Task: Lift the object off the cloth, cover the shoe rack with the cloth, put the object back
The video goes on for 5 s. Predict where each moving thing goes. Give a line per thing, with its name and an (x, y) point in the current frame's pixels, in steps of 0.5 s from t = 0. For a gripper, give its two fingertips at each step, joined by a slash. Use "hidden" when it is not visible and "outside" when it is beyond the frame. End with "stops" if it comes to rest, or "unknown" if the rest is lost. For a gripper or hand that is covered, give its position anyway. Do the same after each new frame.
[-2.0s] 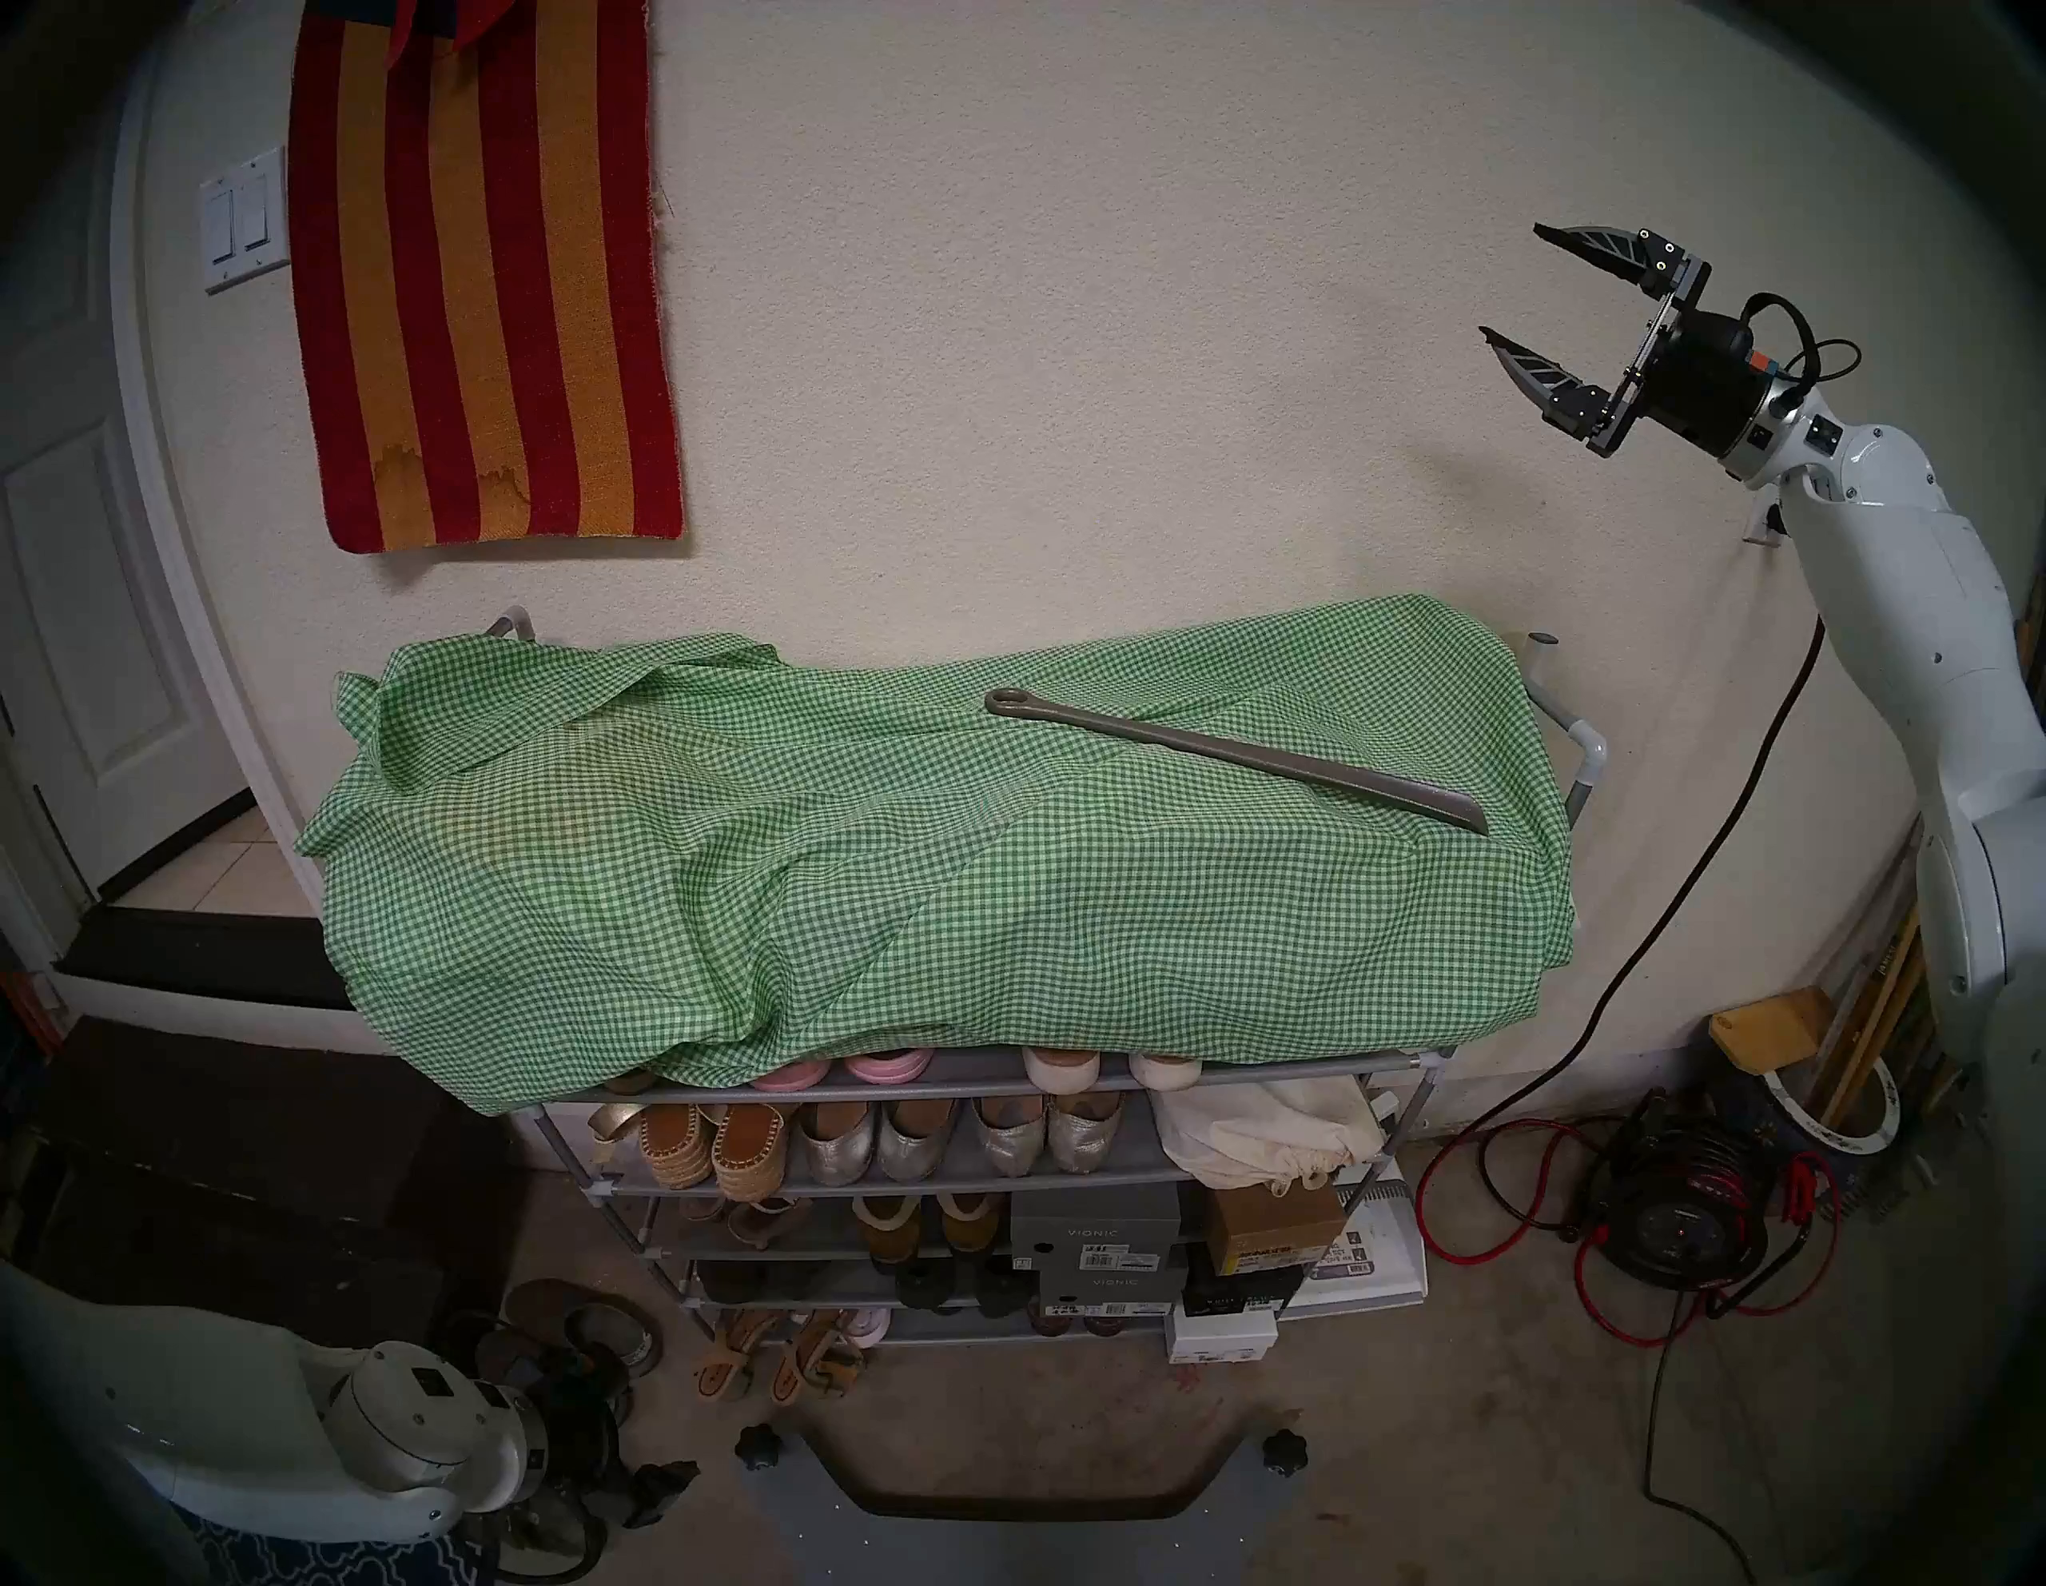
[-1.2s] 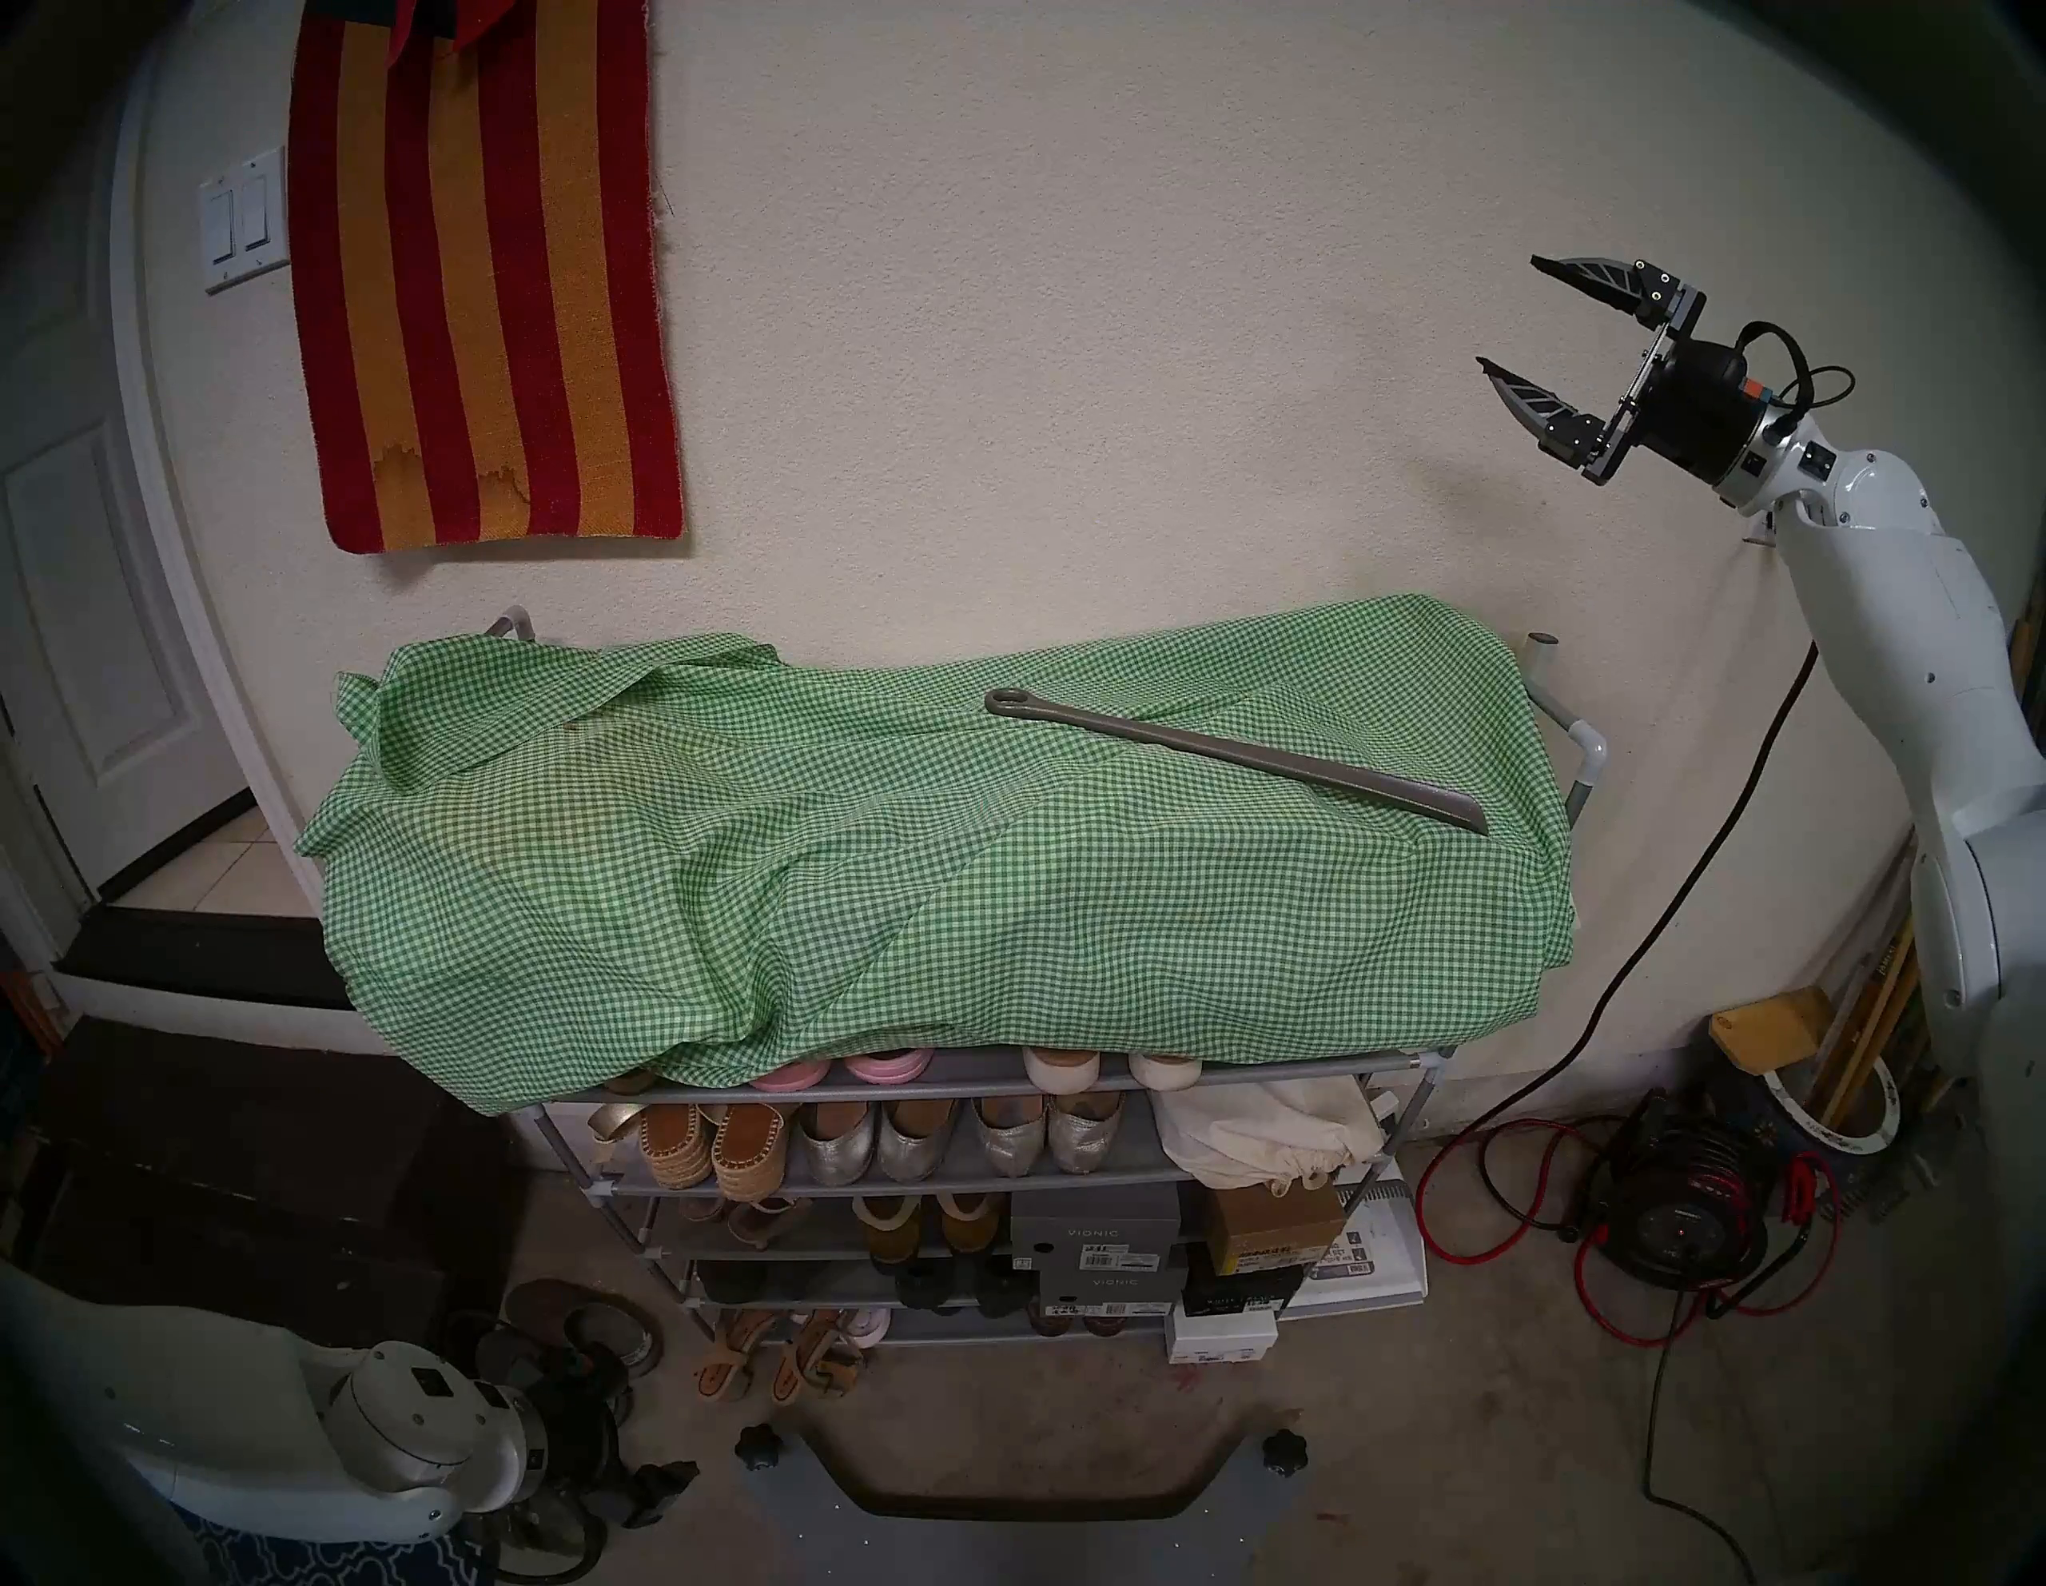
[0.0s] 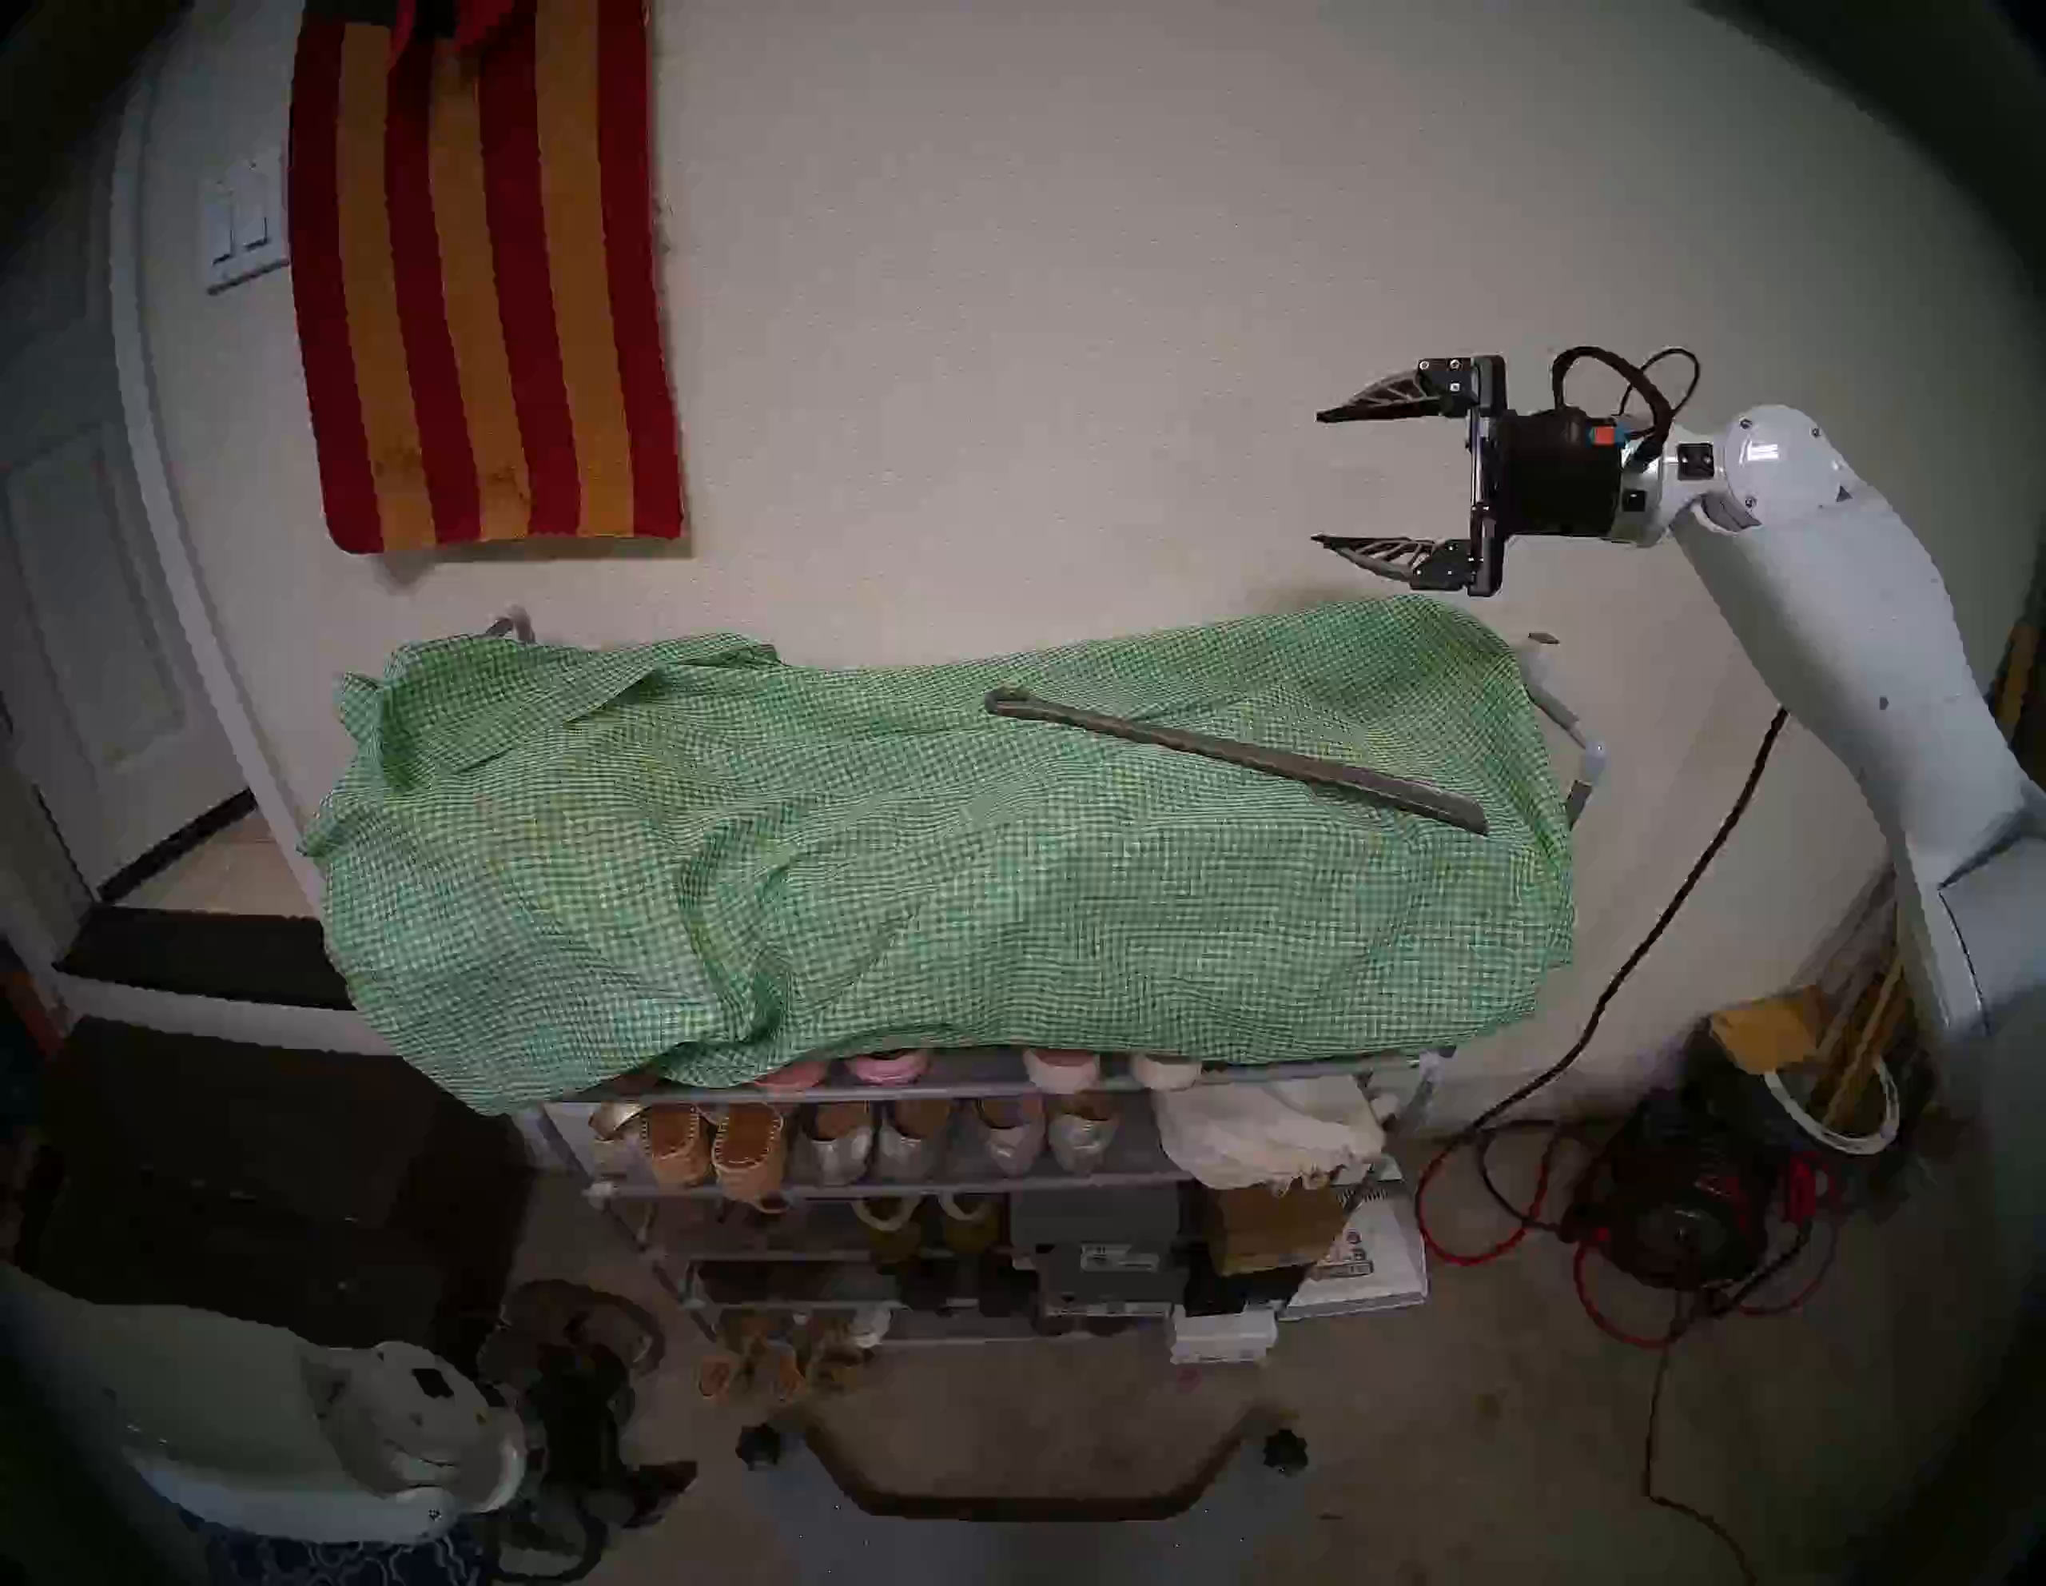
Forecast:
robot's right gripper: (1334, 416)/(1328, 536) (1264, 501)/(1286, 609) (1220, 559)/(1252, 653) (1210, 639)/(1240, 722) (1209, 688)/(1237, 761) (1233, 704)/(1260, 773) (1249, 726)/(1273, 787) (1250, 745)/(1263, 773) (1253, 738)/(1254, 742) (1264, 726)/(1266, 730) (1285, 717)/(1290, 729)

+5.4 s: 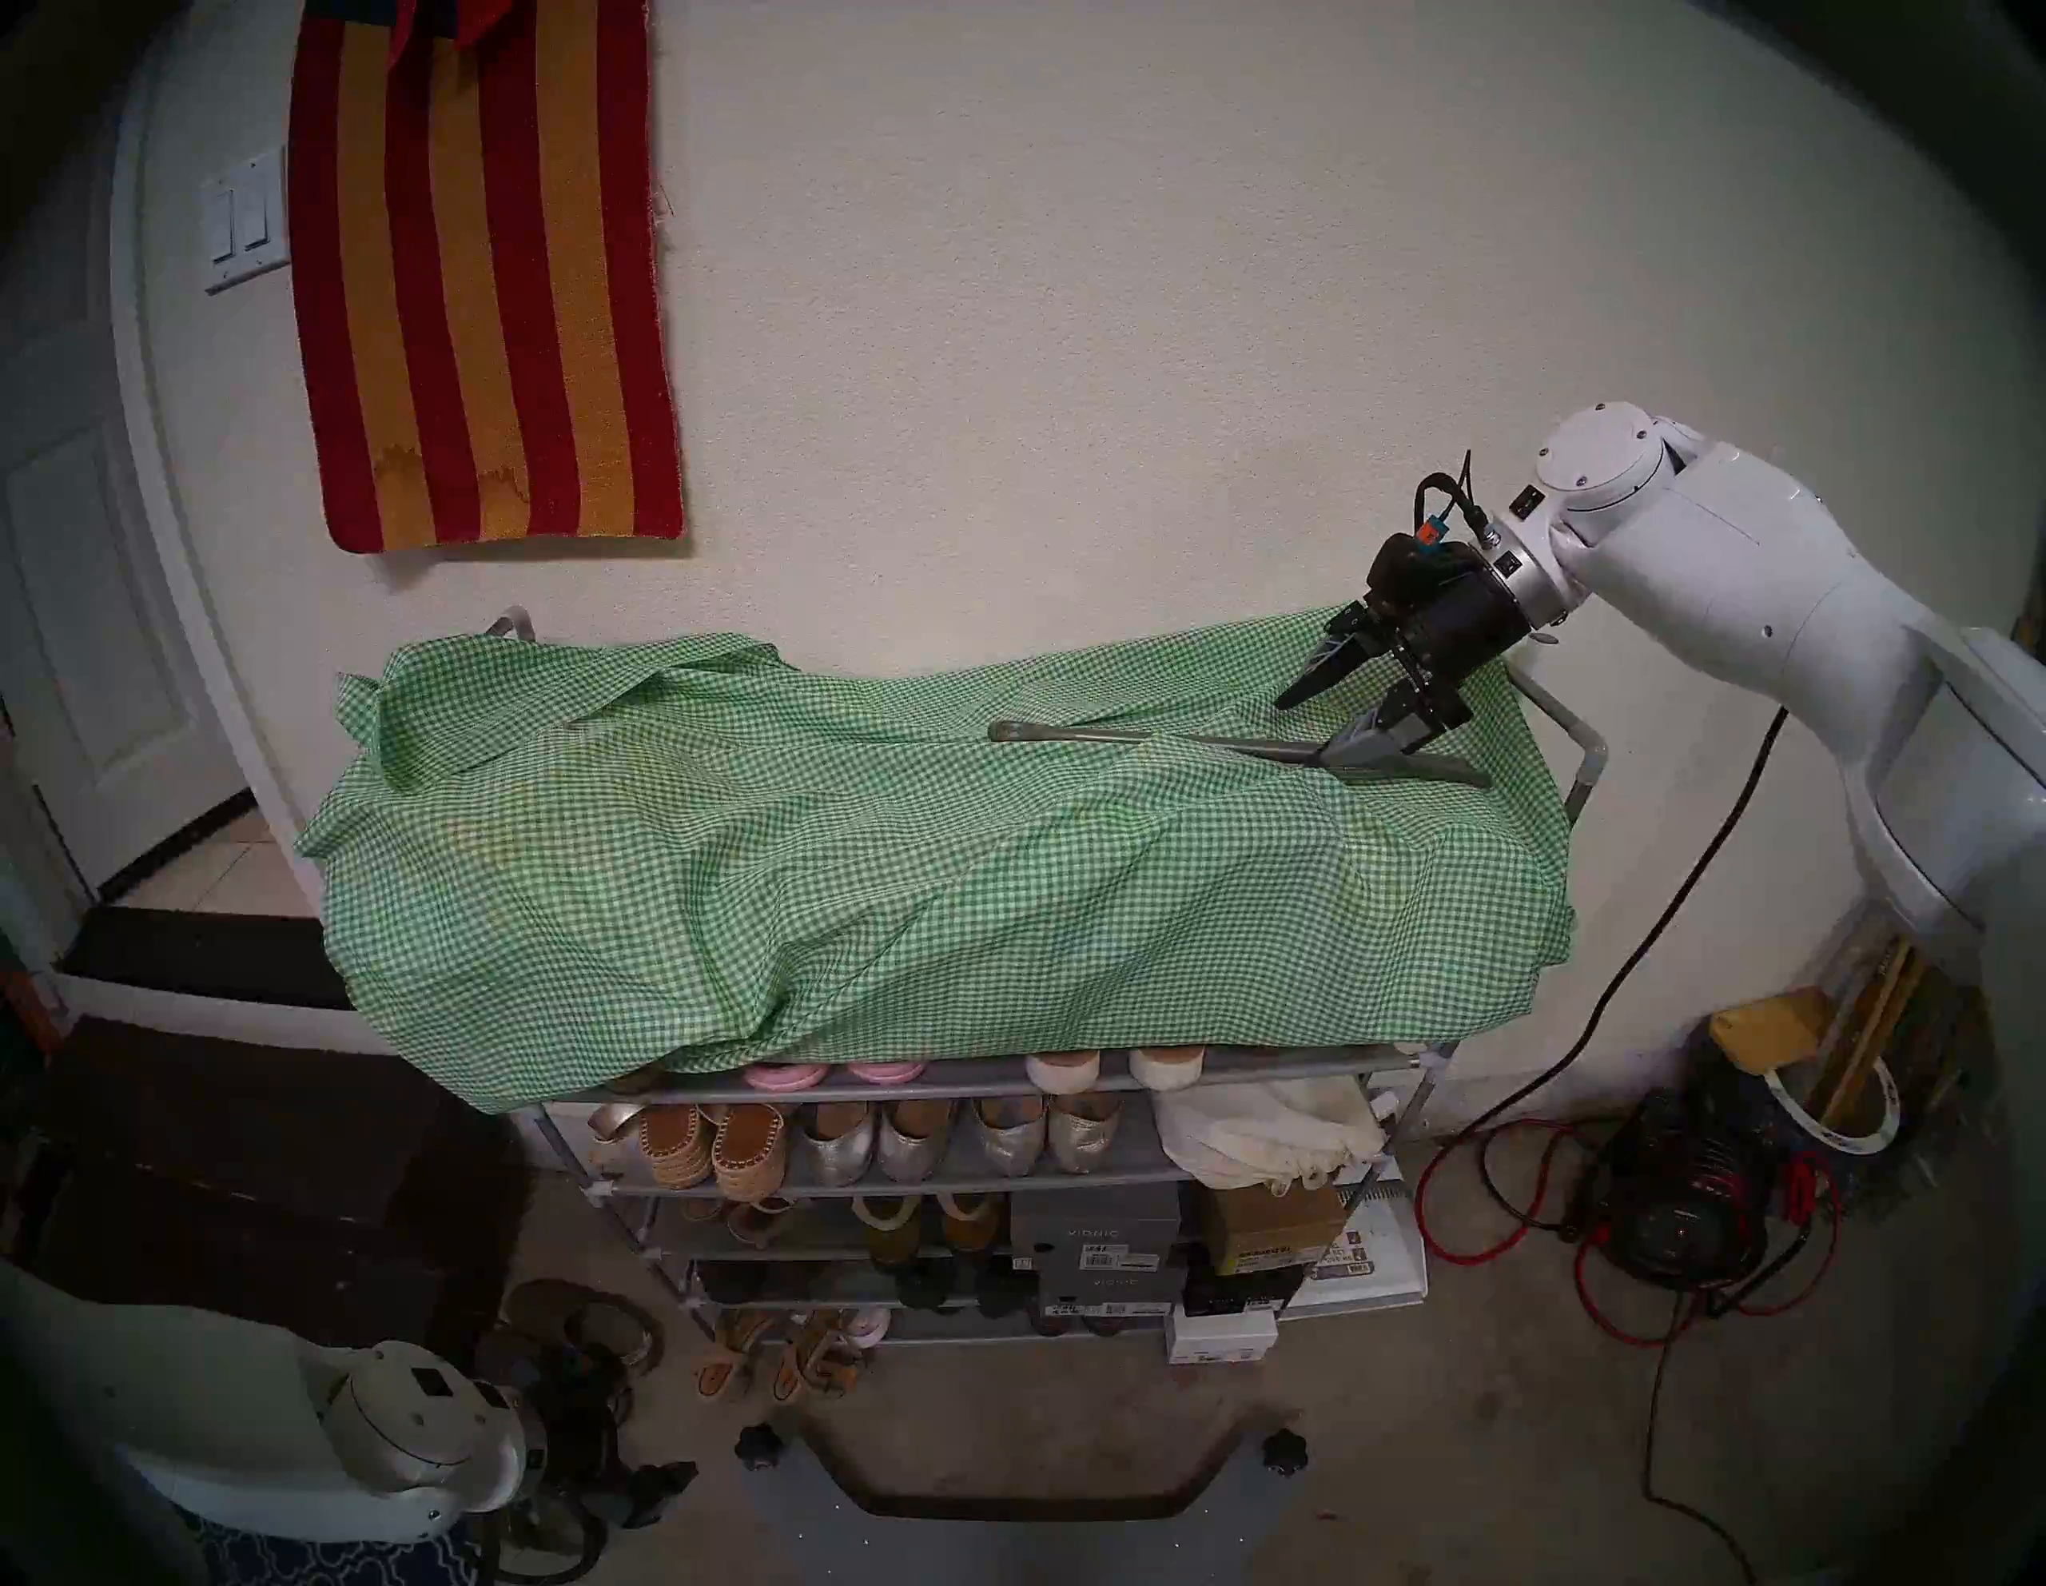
long metal shoehorn: (1247, 748) (1247, 745) (1256, 748) (1266, 748) (1266, 748) (1275, 748) (1275, 751) (1266, 744) (1250, 732) (1255, 649) (1265, 548)
robot's right gripper: (1299, 723)/(1307, 742) (1302, 728)/(1329, 785) (1332, 759)/(1349, 790) (1336, 744)/(1360, 789) (1311, 726)/(1338, 788) (1338, 743)/(1352, 776) (1335, 746)/(1350, 782) (1329, 750)/(1346, 791) (1301, 733)/(1304, 744) (1292, 694)/(1292, 704) (1306, 596)/(1304, 606)

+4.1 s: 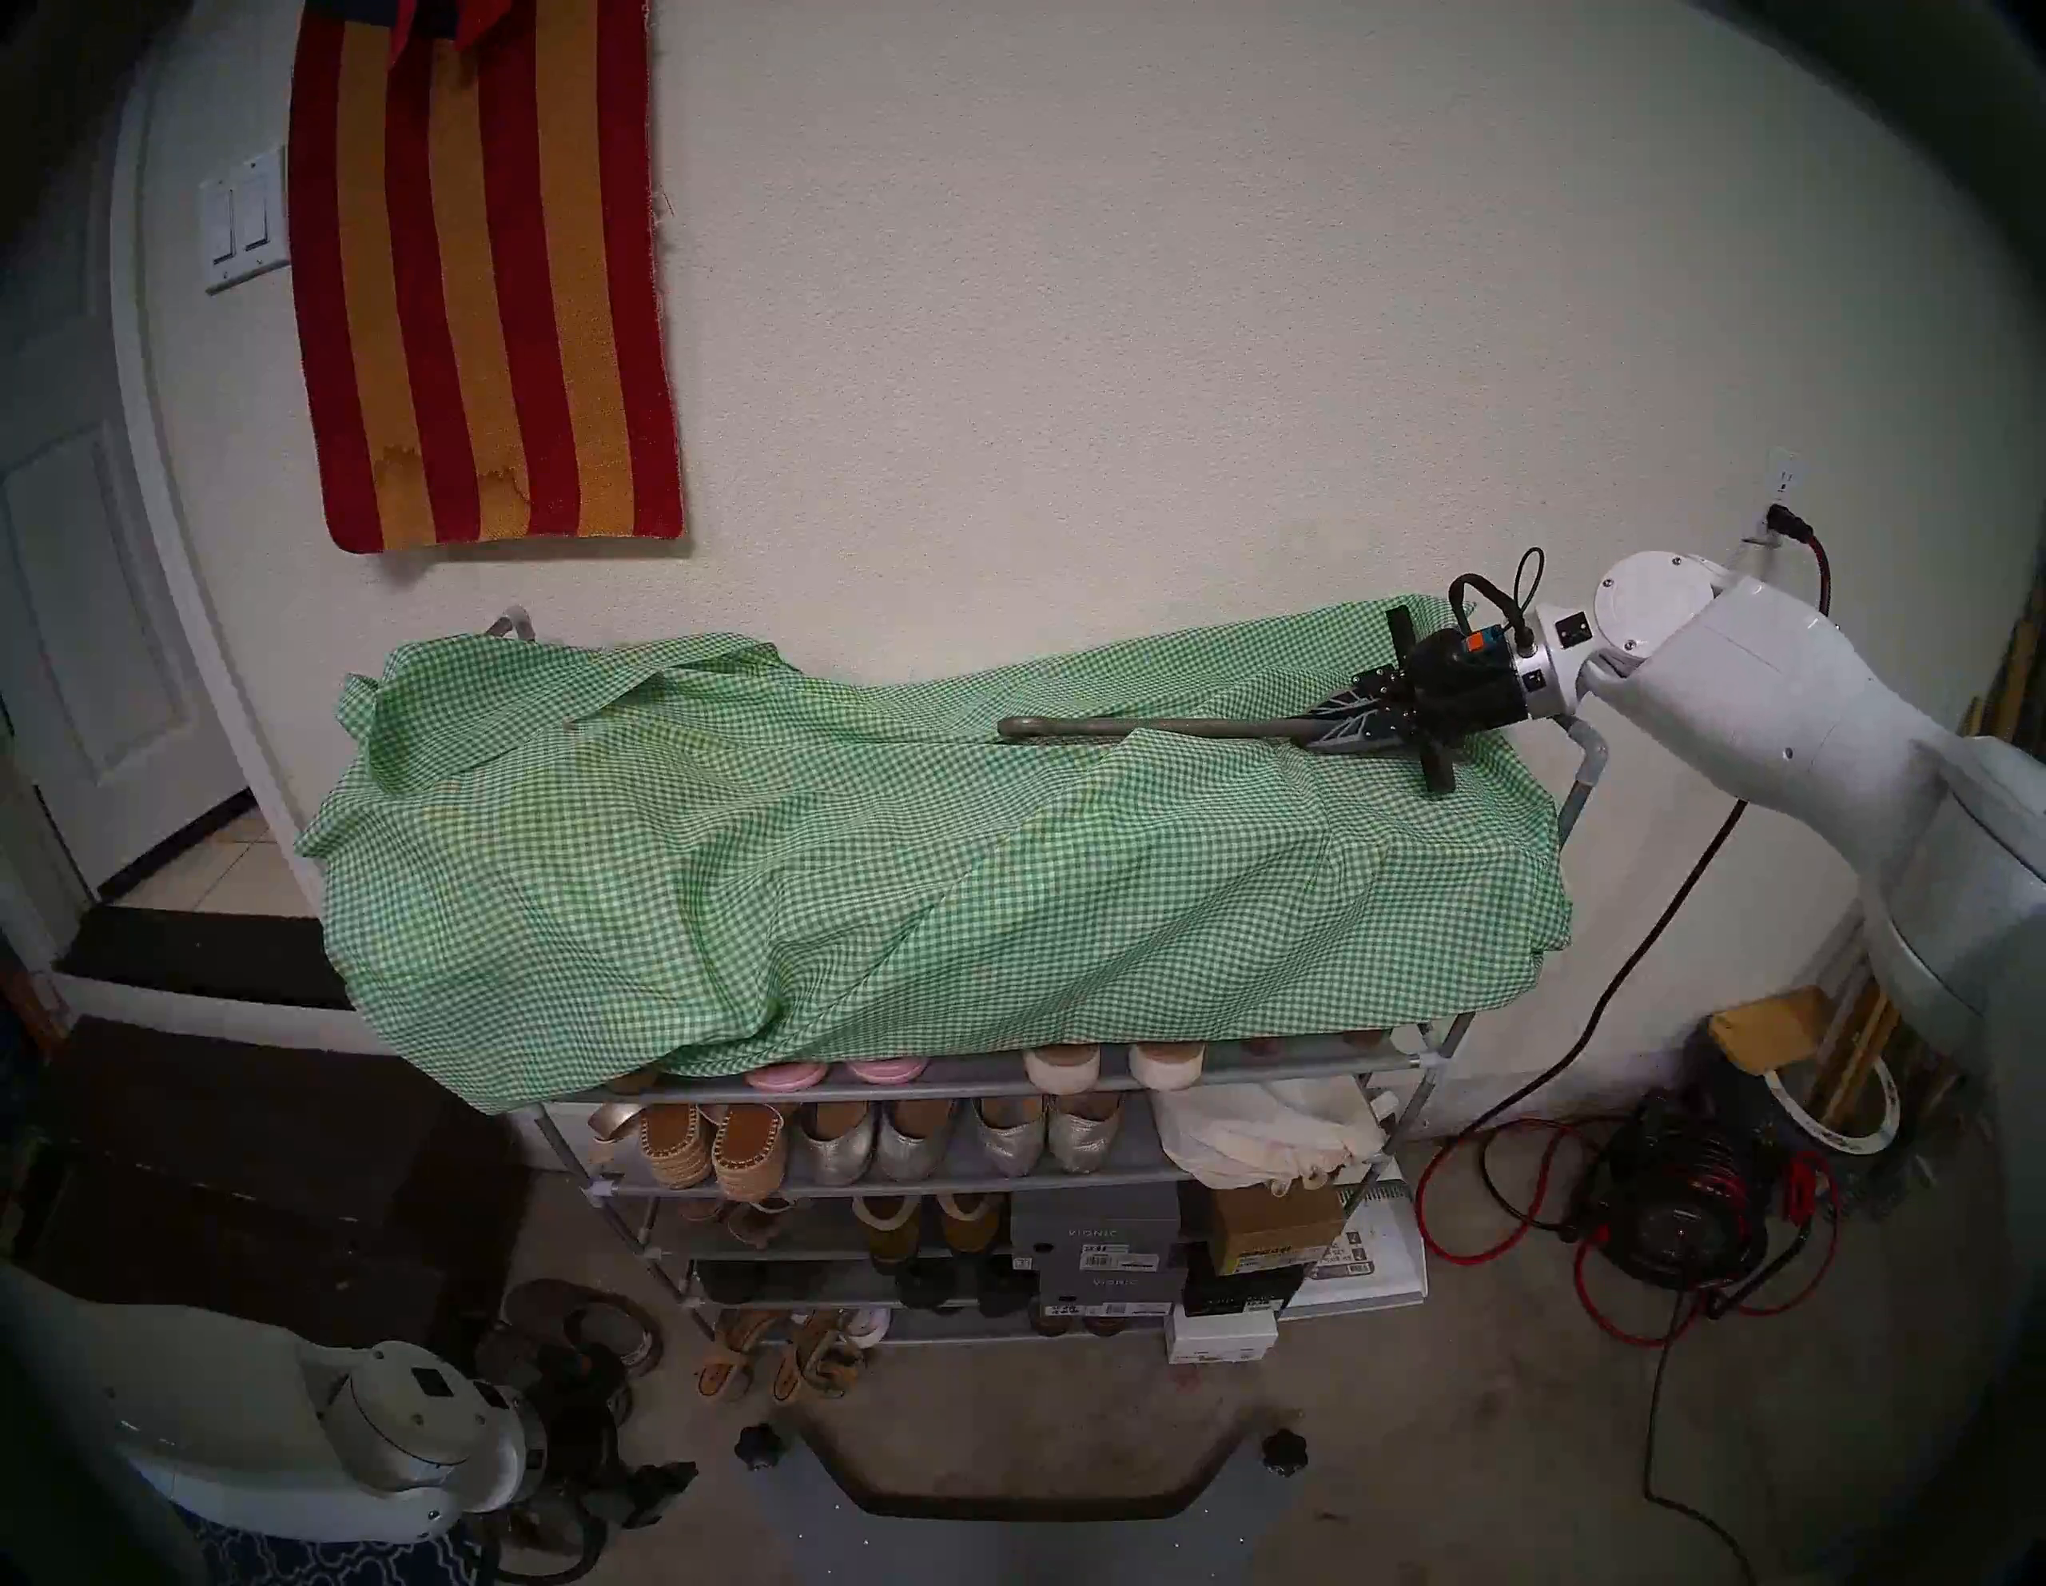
long metal shoehorn: (1247, 729) (1257, 629) (1267, 528) (1307, 439) (1467, 393) (1627, 348) (1695, 347) (1739, 357) (1774, 366) stops
robot's left gripper: (624, 1400)/(685, 1471) (624, 1400)/(685, 1471) (624, 1400)/(685, 1471) (624, 1400)/(685, 1471) (624, 1399)/(685, 1471) (624, 1399)/(685, 1471) (624, 1399)/(685, 1471) (624, 1399)/(685, 1470) (577, 1327)/(634, 1399) (423, 1138)/(482, 1205) (354, 1018)/(419, 1081)
robot's right gripper: (1298, 728)/(1300, 739) (1295, 679)/(1295, 688) (1305, 578)/(1303, 588) (1364, 443)/(1360, 452) (1503, 364)/(1497, 373) (1672, 381)/(1666, 388) (1772, 407)/(1767, 412) (1791, 428)/(1787, 432) (1795, 436)/(1791, 440) stops

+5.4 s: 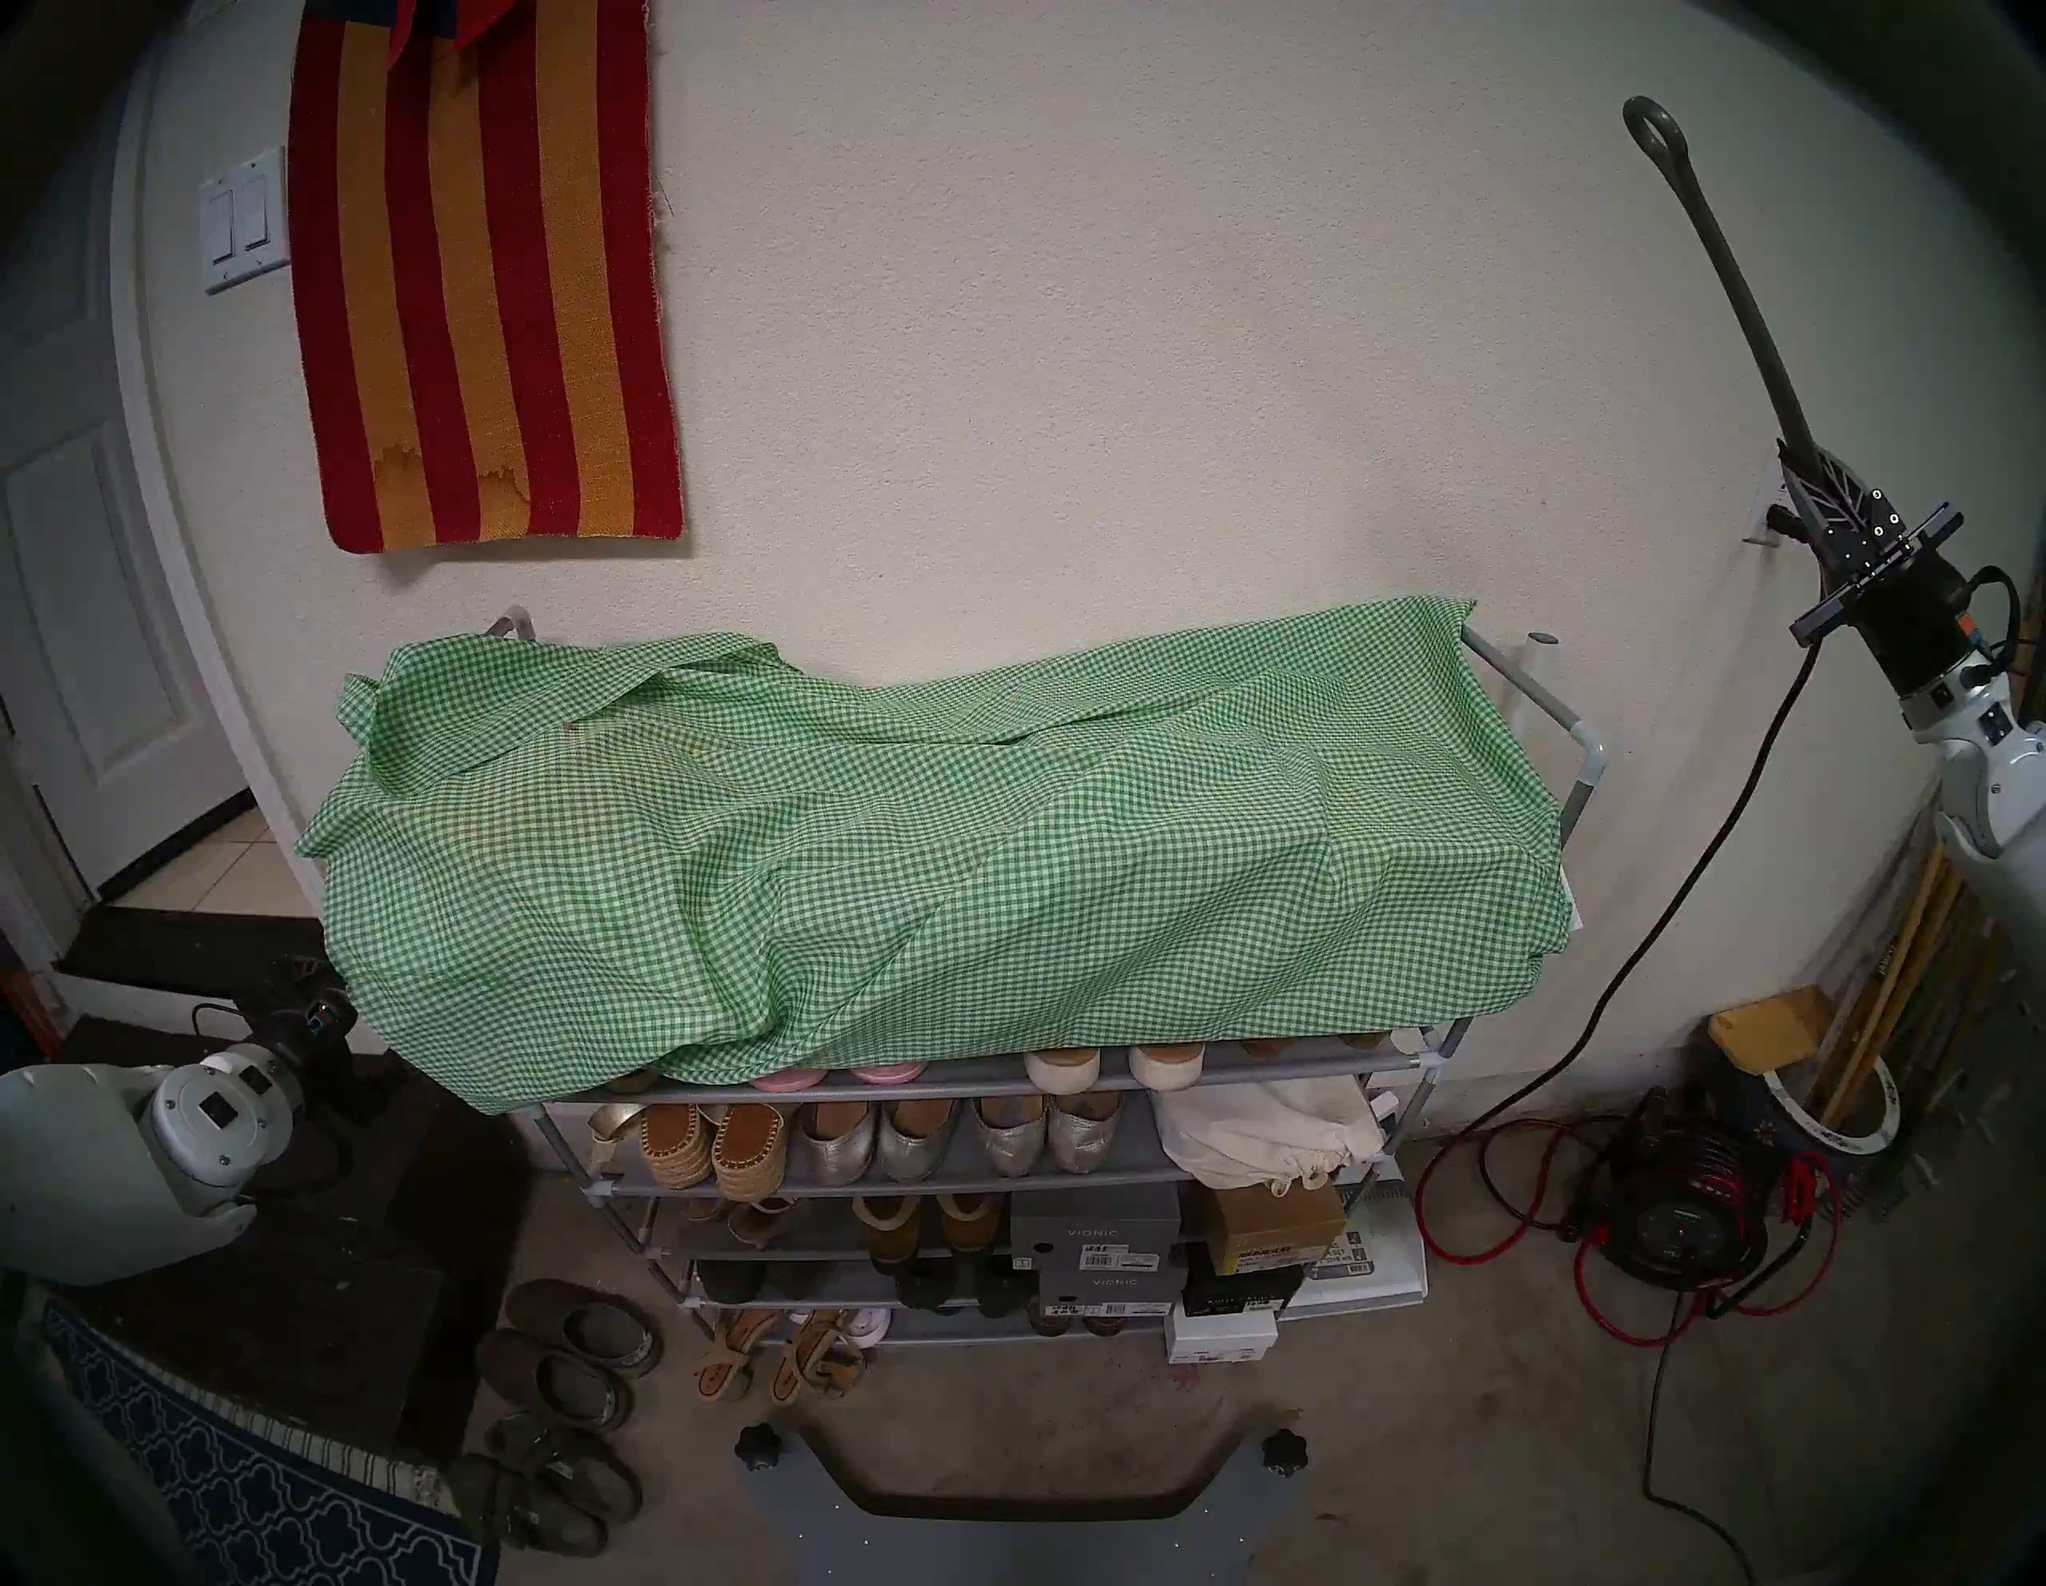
robot's left gripper: (327, 973)/(394, 1035) (273, 891)/(346, 949) (194, 631)/(276, 675) (189, 518)/(266, 552) (244, 474)/(339, 521) (300, 467)/(403, 529) (325, 477)/(430, 548) (346, 515)/(445, 595) (363, 508)/(458, 596) (406, 584)/(482, 685) (390, 585)/(456, 689)

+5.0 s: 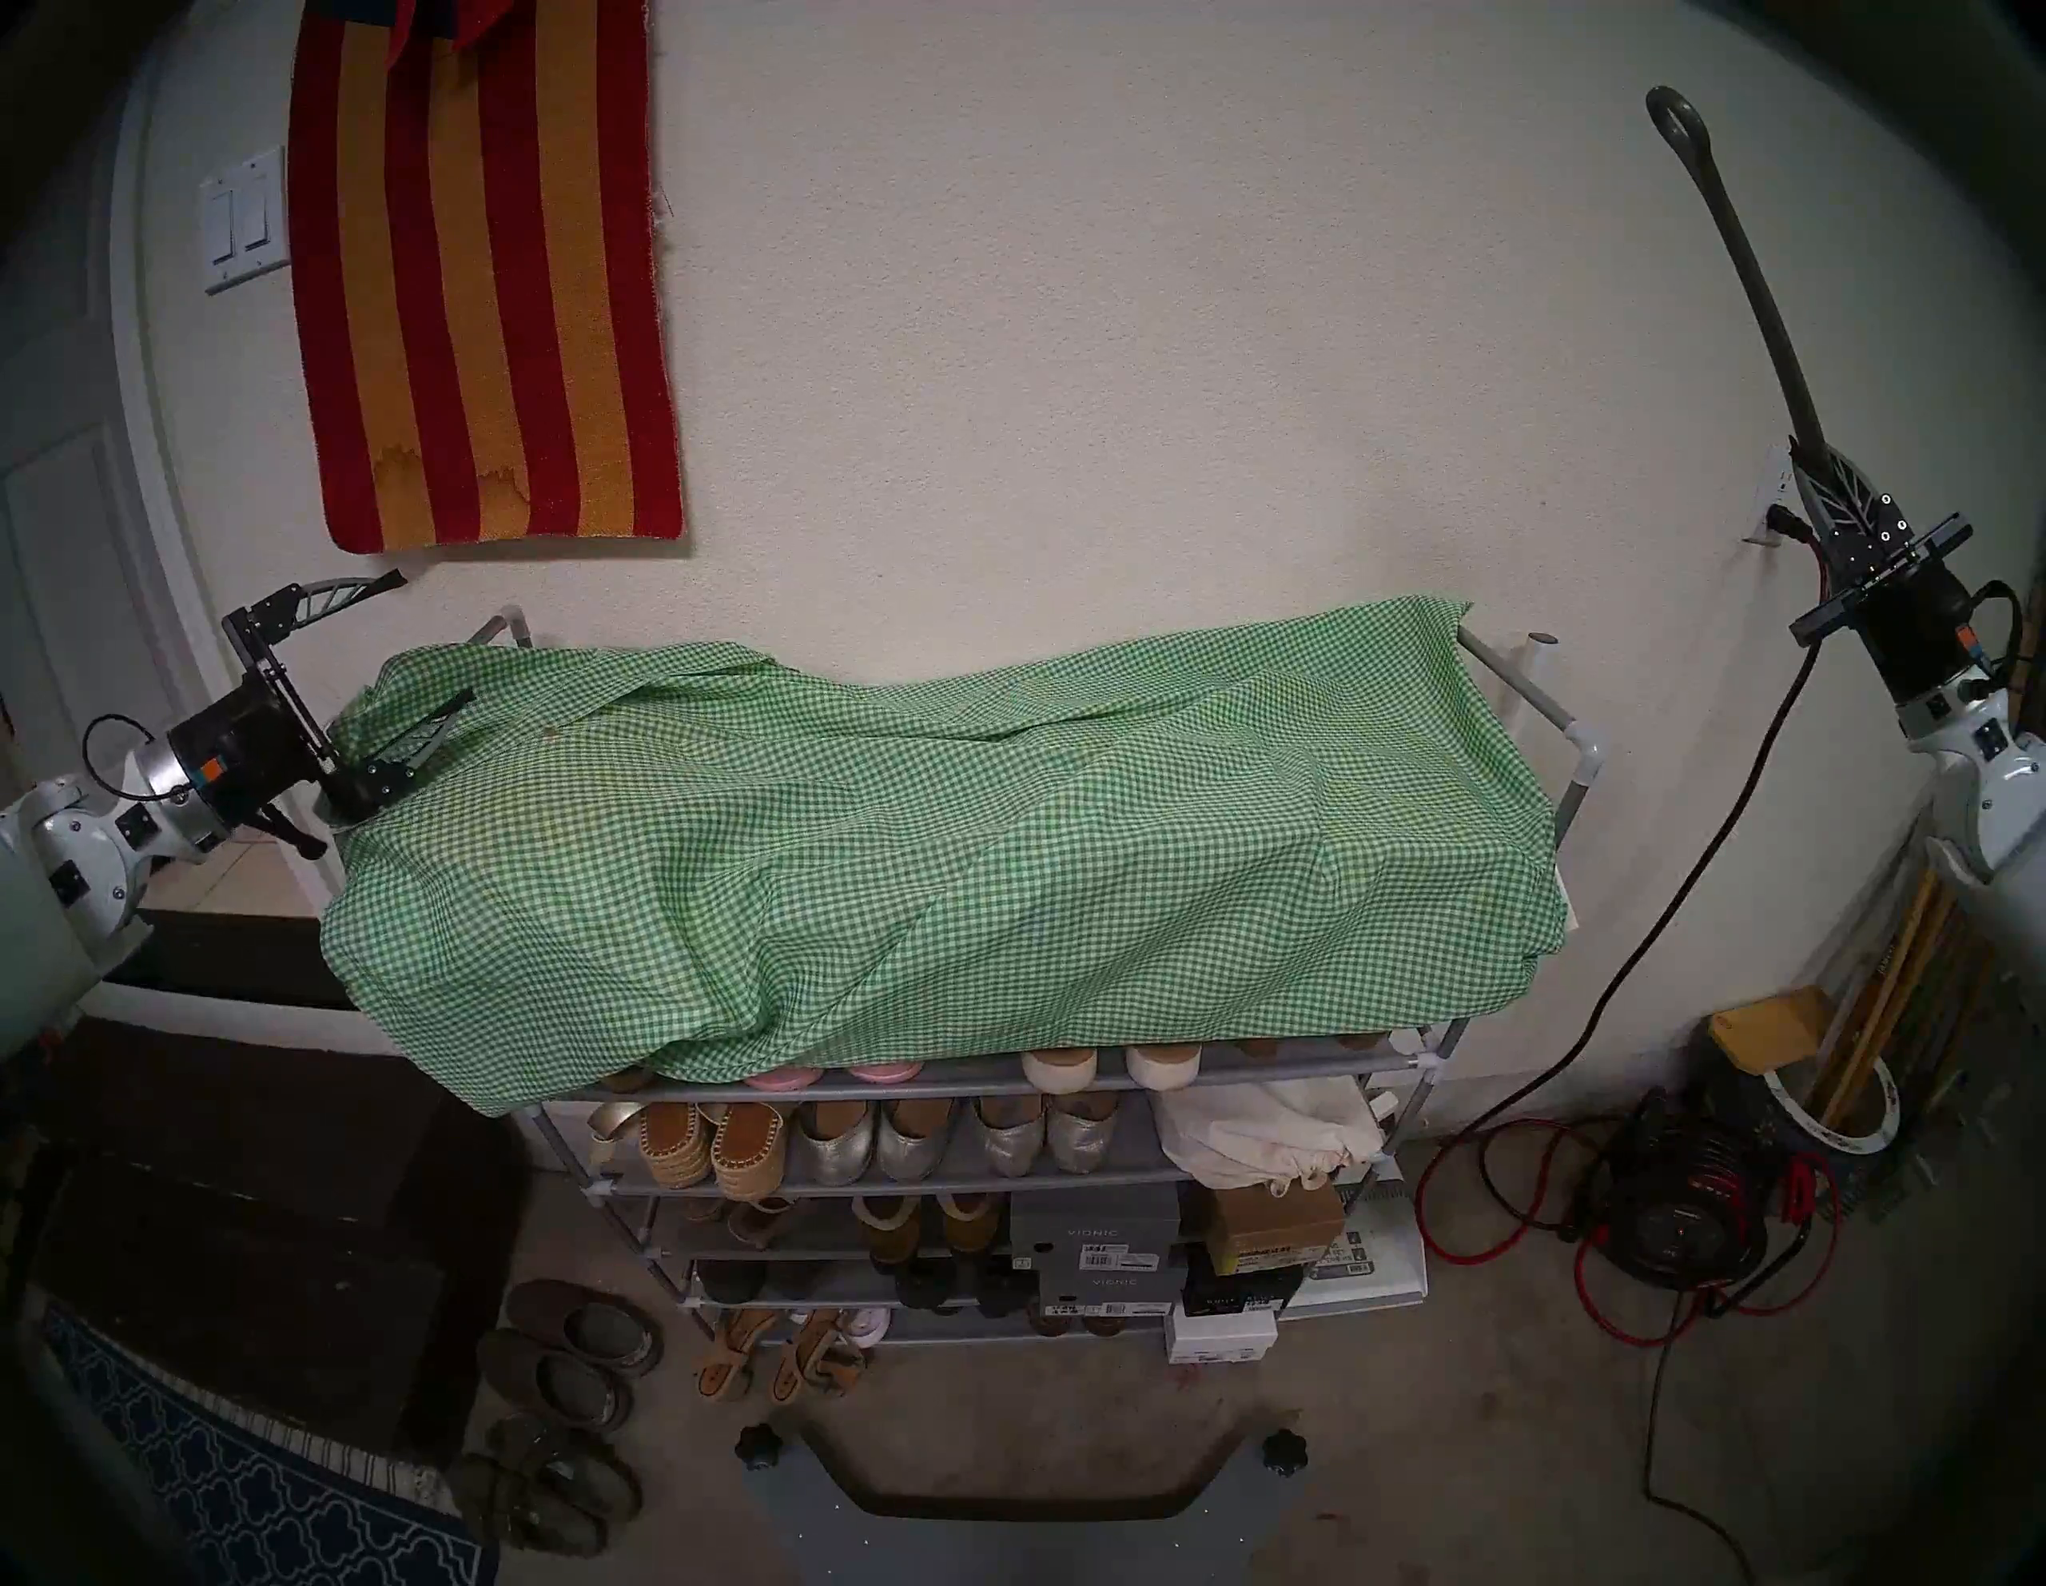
robot's left gripper: (390, 585)/(456, 689) (358, 554)/(383, 594) (338, 556)/(392, 663) (308, 537)/(356, 644) (275, 417)/(330, 522) (271, 370)/(327, 469) outside/(297, 298) outside stops

